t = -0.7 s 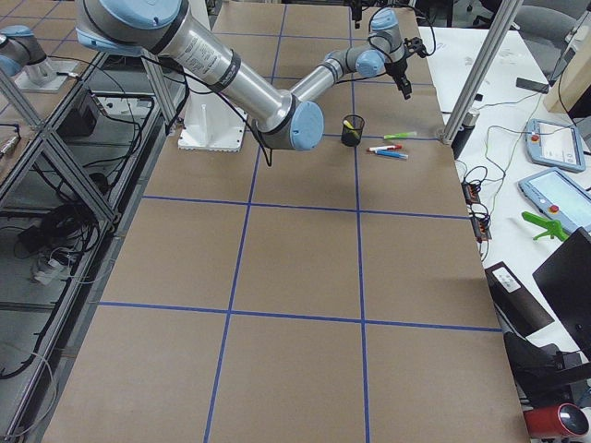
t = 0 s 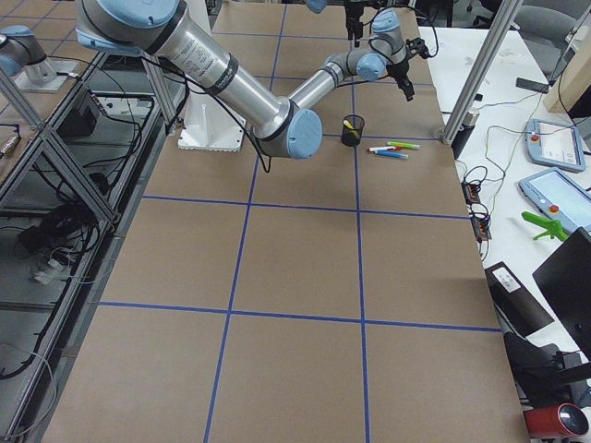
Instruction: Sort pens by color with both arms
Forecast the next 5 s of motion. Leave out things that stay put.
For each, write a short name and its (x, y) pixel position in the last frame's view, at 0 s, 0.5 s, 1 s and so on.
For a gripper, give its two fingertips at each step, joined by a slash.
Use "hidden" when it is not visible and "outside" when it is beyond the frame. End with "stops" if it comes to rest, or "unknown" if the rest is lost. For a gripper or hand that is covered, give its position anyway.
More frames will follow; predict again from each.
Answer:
robot's left gripper: (350, 40)/(356, 47) (346, 62)/(356, 69) (350, 87)/(365, 91) (346, 107)/(360, 113) (338, 115)/(347, 124) (338, 119)/(344, 127) (342, 119)/(347, 126) stops
robot's right gripper: (402, 89)/(410, 101) (406, 112)/(414, 131) (395, 159)/(395, 181) (356, 213)/(351, 238) (346, 217)/(340, 243) (347, 216)/(341, 241) (348, 215)/(342, 241) (347, 220)/(341, 245) (343, 230)/(336, 255) (339, 234)/(332, 259) (337, 234)/(331, 258)

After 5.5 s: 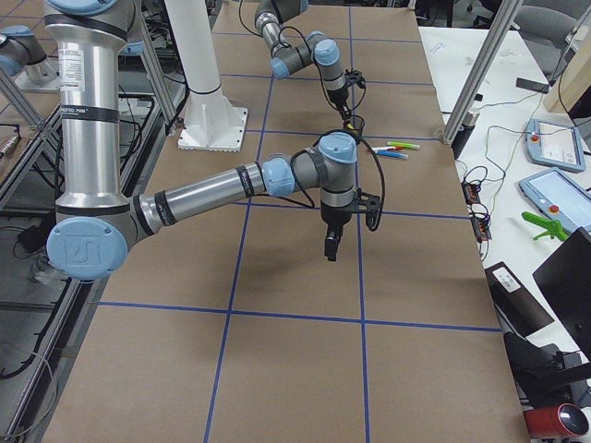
yellow highlighter pen: (351, 128) (356, 120) (361, 112) (367, 105) (375, 114) (384, 122) (390, 129) (388, 130) stops
robot's left gripper: (346, 121)/(347, 124) (343, 113)/(344, 116) (343, 102)/(344, 105) (358, 96)/(359, 98) (378, 104)/(379, 107) (389, 107)/(390, 109) (389, 103)/(393, 111) (387, 87)/(390, 100) (370, 61)/(372, 73) (359, 42)/(360, 53) (357, 25)/(355, 35)
robot's right gripper: (338, 236)/(332, 260) (339, 238)/(333, 262) (341, 236)/(335, 260) (339, 234)/(334, 262) (330, 256)/(326, 285) (328, 266)/(325, 296) (330, 264)/(327, 294) (330, 266)/(326, 296) (329, 268)/(325, 298) stops

